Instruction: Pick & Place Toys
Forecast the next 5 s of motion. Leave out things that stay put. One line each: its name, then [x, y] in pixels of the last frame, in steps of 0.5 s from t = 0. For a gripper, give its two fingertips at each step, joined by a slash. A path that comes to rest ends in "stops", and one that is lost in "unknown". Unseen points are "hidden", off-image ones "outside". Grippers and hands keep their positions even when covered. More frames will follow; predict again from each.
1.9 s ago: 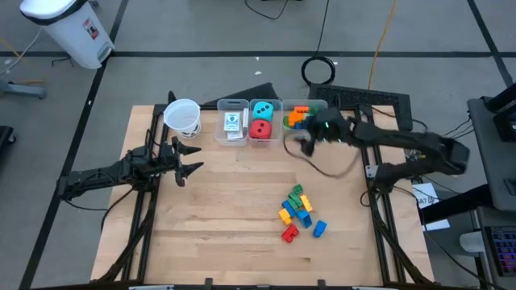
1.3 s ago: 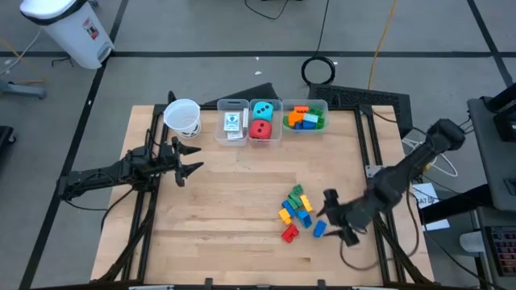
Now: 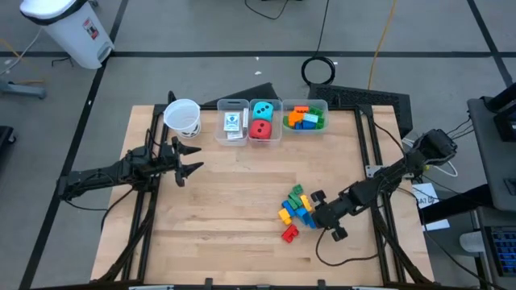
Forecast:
small blue block: [314, 222] [306, 185] [310, 144] [316, 109] [314, 108] [314, 113] stops
long yellow block: [306, 203] [306, 203] [306, 203] [306, 203] [306, 203] [306, 203] [306, 203] [306, 203] [304, 203] [303, 205] [308, 183]
robot's right gripper: [317, 227]/[314, 223] [307, 203]/[306, 197] [305, 132]/[308, 127] [315, 109]/[319, 106] [311, 110]/[316, 106] [304, 112]/[312, 104] [295, 179]/[295, 167] [305, 198]/[305, 186] [305, 201]/[306, 190] [304, 207]/[305, 196] [308, 184]/[311, 172]

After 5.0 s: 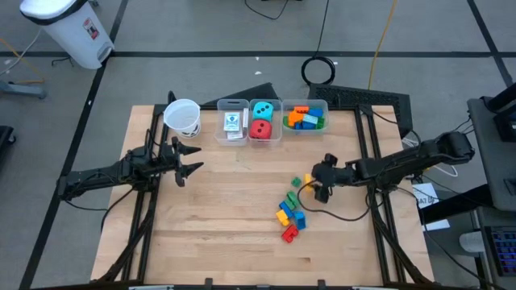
long yellow block: [308, 183] [309, 178] [312, 176] [311, 175] [310, 175] [296, 143] [303, 110] [300, 110] [297, 110] stops
robot's right gripper: [308, 184]/[311, 172] [307, 180]/[312, 171] [313, 183]/[319, 173] [311, 180]/[316, 170] [311, 177]/[313, 174] [297, 144]/[299, 142] [305, 112]/[307, 109] [303, 110]/[305, 106] [294, 120]/[301, 109] [293, 173]/[295, 160] [295, 185]/[297, 172]

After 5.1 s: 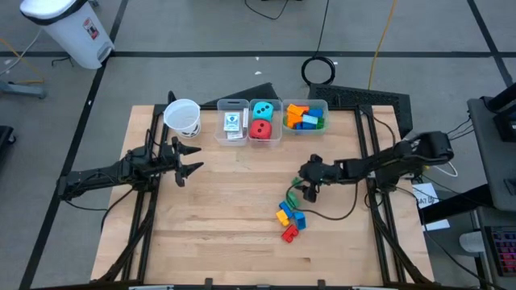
square green block: [296, 182] [297, 180] [295, 158] [312, 123] [310, 123] stops
large blue block: [299, 220] [299, 220] [299, 220] [299, 220] [299, 220] [299, 220] [299, 220] [299, 220] [298, 212] [297, 203] [296, 174]
robot's right gripper: [294, 186]/[297, 173] [293, 183]/[295, 176] [293, 160]/[295, 155] [309, 124]/[313, 120] [306, 121]/[314, 114] [292, 158]/[292, 146] [301, 214]/[296, 199] [303, 226]/[300, 213] [298, 214]/[297, 207] [298, 210]/[298, 209] [301, 163]/[301, 163]

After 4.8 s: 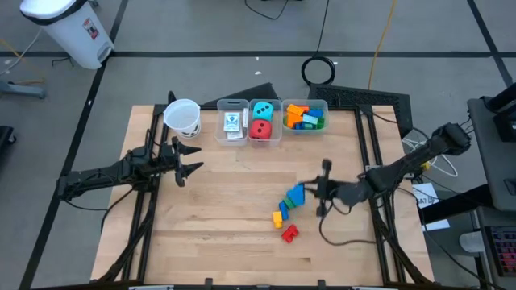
large blue block: [297, 194] [296, 132] [297, 108] stops
long green block: [293, 198] [293, 198] [293, 198] [293, 198] [293, 198] hidden [294, 198] [302, 192] [303, 192] [306, 185] [308, 180]
small green block: [289, 203] [289, 203] [289, 203] [289, 203] [289, 203] [289, 203] [289, 202] [296, 192] [298, 188] [295, 183] [294, 180]
robot's right gripper: [301, 184]/[301, 184] [304, 122]/[304, 122] [303, 101]/[303, 101] [299, 104]/[306, 99] [291, 135]/[295, 124] [282, 203]/[279, 192] [289, 208]/[289, 204] [296, 184]/[297, 181] [304, 194]/[305, 188] [309, 180]/[310, 177] [306, 183]/[306, 174]

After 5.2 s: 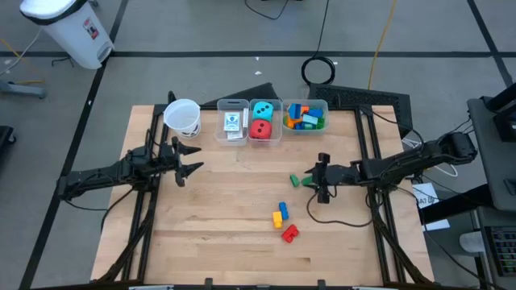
long green block: [308, 180] [309, 180] [309, 179] [308, 183] [308, 183] [304, 172] [301, 131] [311, 116] [313, 118] [315, 120] [316, 121]
robot's right gripper: [304, 183]/[304, 173] [306, 184]/[307, 174] [311, 181]/[312, 172] [310, 187]/[310, 180] [309, 186]/[309, 180] [304, 180]/[304, 176] [301, 126]/[303, 124] [310, 119]/[313, 116] [307, 117]/[313, 112] [285, 158]/[288, 146] [286, 187]/[285, 175]

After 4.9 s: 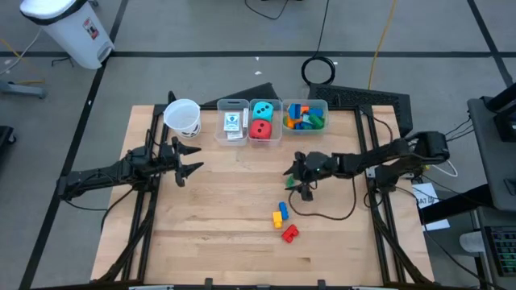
small green block: [290, 180] [293, 180] [293, 180] [293, 180] [300, 147] [307, 119] stops
robot's right gripper: [284, 187]/[283, 174] [291, 186]/[290, 177] [291, 184]/[290, 176] [290, 184]/[289, 179] [290, 153]/[290, 150] [304, 118]/[306, 117] [302, 121]/[304, 118] [299, 121]/[305, 114] [284, 160]/[286, 148] [293, 224]/[288, 211] [293, 239]/[288, 226]

